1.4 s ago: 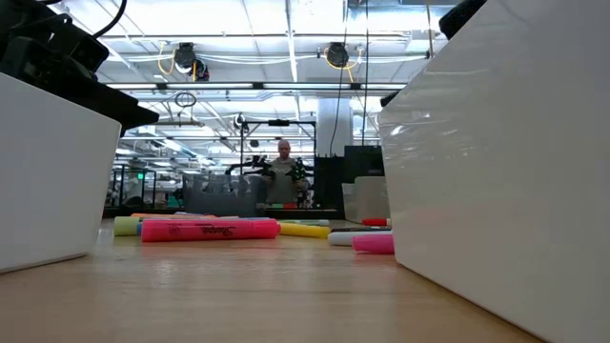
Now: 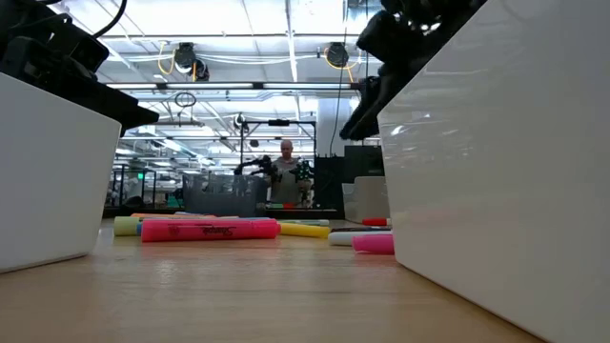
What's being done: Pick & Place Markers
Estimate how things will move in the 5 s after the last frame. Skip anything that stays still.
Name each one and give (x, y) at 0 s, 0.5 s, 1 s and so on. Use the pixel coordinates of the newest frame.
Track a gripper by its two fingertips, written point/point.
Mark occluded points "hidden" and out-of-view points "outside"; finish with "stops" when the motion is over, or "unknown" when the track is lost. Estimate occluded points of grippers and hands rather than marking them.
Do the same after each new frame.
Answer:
brown-capped marker: (383, 231) (392, 231) (400, 231) (405, 231) (405, 231) (398, 231) (386, 231) (383, 231) (375, 230) (346, 209) (323, 164)
robot's right gripper: (348, 151)/(341, 148) (350, 230)/(341, 221) (364, 204)/(354, 197) (410, 237)/(395, 228) (411, 258)/(397, 248) (410, 258)/(405, 256) (404, 256)/(402, 254) (399, 253)/(396, 252) (385, 246)/(384, 245) (368, 234)/(367, 233) (330, 194)/(330, 193)

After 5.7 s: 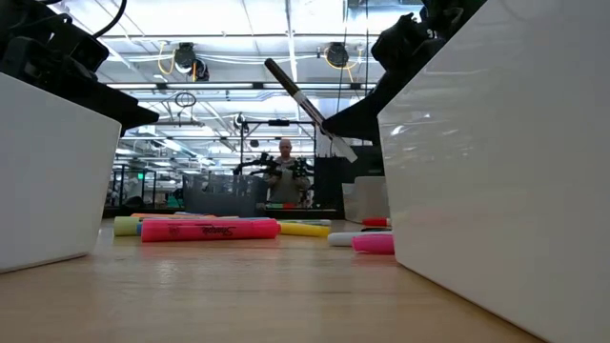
brown-capped marker: (311, 110) (341, 61) (333, 79) (325, 131) (342, 147) (360, 133) (383, 167) (383, 168) hidden hidden hidden
robot's right gripper: (317, 137)/(316, 137) (359, 109)/(356, 111) (340, 120)/(337, 121) (321, 158)/(321, 158) (350, 163)/(351, 163) (365, 139)/(367, 139) (381, 176)/(382, 176) (380, 177)/(386, 178) (379, 174)/(386, 176) (323, 121)/(325, 122) (286, 186)/(285, 182)

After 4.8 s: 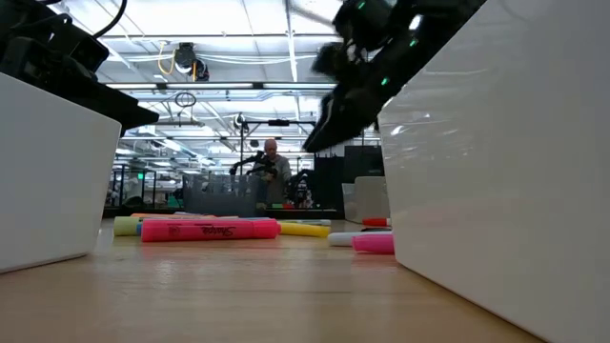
light green marker: (285, 222) (285, 222) (286, 222) (293, 223) (295, 209) (297, 178) (317, 149) (365, 141) (424, 143) stops
robot's right gripper: (300, 158)/(299, 155) (289, 212)/(288, 208) (296, 232)/(295, 227) (302, 243)/(301, 240) (296, 233)/(296, 232) (289, 175)/(288, 175) (314, 166)/(313, 166) (366, 125)/(366, 126) (409, 145)/(409, 145) stops

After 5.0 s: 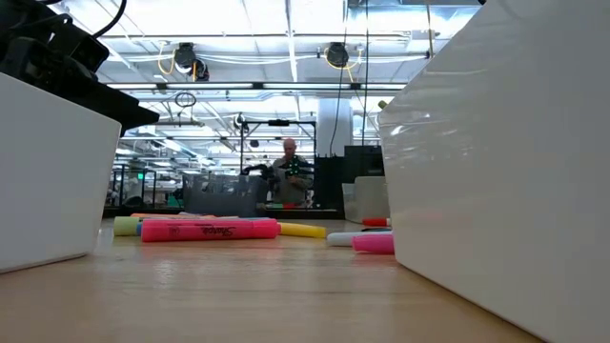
light green marker: (424, 142) (424, 143) (424, 143) (424, 143) (424, 143) (423, 137) (422, 121) hidden hidden hidden hidden
robot's right gripper: (409, 144)/(409, 144) (409, 145)/(409, 145) (409, 145)/(409, 145) (409, 144)/(409, 145) (409, 144)/(409, 145) (408, 143)/(409, 143) (410, 114)/(411, 115) (394, 146)/(395, 146) (379, 168)/(384, 169) (373, 156)/(381, 159) (365, 137)/(371, 141)

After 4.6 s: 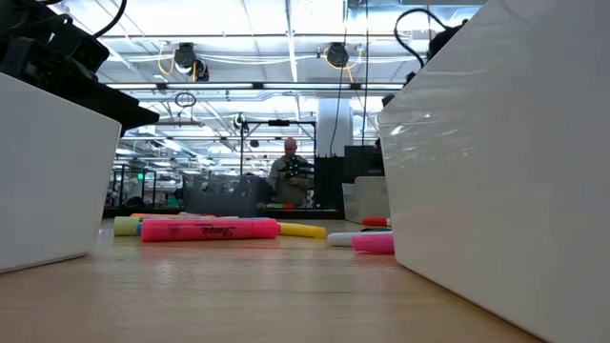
robot's right gripper: (372, 149)/(379, 152) (360, 130)/(366, 135) (354, 97)/(358, 104) (373, 132)/(366, 139) (423, 206)/(420, 202) (443, 225)/(438, 222) (434, 247)/(430, 242) (451, 274)/(450, 272) (401, 193)/(401, 192) (393, 90)/(392, 91) (414, 71)/(412, 72)

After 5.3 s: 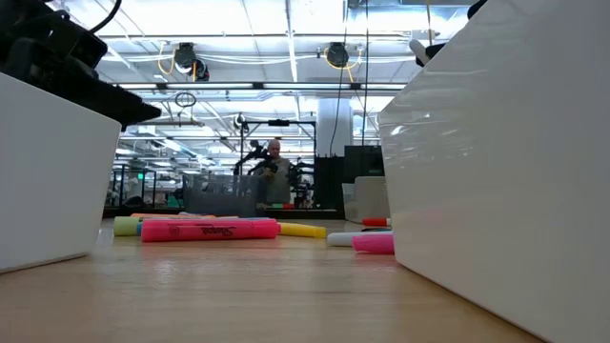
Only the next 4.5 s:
robot's left gripper: (162, 110)/(142, 99) (164, 97)/(146, 84) stops
robot's right gripper: (419, 69)/(416, 71) (457, 36)/(453, 39) outside (587, 28)/(558, 40) (577, 19)/(524, 44) (372, 37)/(360, 47) (374, 162)/(376, 156) (385, 195)/(388, 192) (391, 210)/(393, 206) (385, 245)/(388, 239)

